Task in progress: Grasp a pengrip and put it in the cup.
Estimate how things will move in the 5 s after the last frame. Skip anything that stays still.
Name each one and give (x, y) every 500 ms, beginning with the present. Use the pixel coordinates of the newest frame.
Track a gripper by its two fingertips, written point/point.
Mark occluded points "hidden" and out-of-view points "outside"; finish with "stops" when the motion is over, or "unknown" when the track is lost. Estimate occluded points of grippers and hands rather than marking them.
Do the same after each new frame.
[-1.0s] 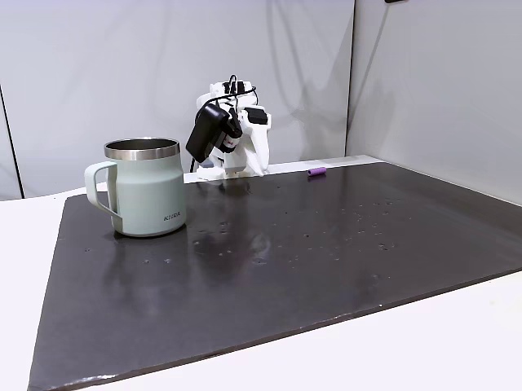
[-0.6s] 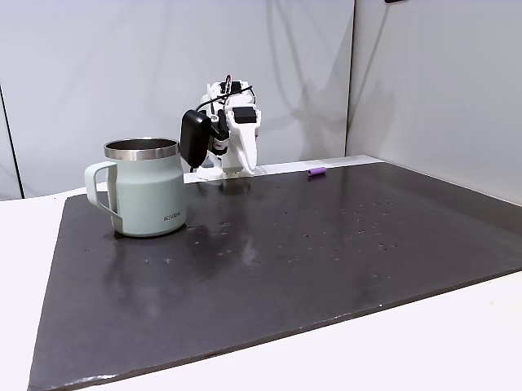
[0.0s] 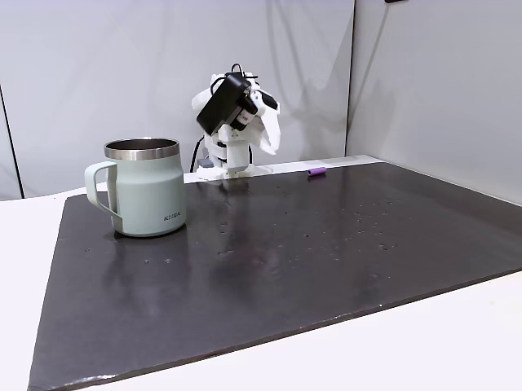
purple pen grip: (316, 171) (316, 171) (316, 171) (316, 171) (316, 171) (316, 171) (316, 171) (316, 171) (318, 171) (322, 172) (315, 159)
white robot gripper: (273, 154)/(277, 150) (312, 110)/(316, 105) (329, 107)/(331, 103) (326, 117)/(324, 113) (319, 129)/(313, 125) (321, 148)/(315, 141) (330, 160)/(321, 152) (321, 171)/(311, 164) (320, 178)/(312, 170) (322, 176)/(319, 172) (313, 163)/(314, 160)

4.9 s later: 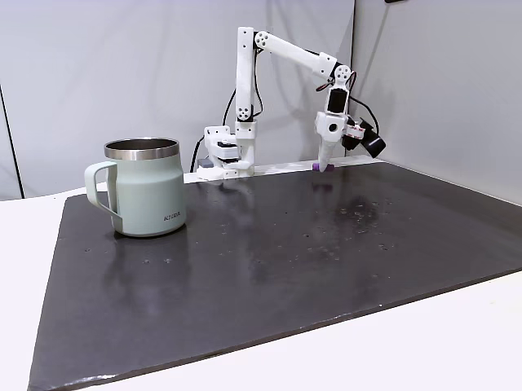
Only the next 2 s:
purple pen grip: (323, 167) (284, 128) (244, 88) (164, 77) (133, 83)
white robot gripper: (321, 171)/(321, 167) (281, 133)/(284, 130) (241, 94)/(247, 93) (161, 82)/(168, 81) (128, 88)/(137, 86)

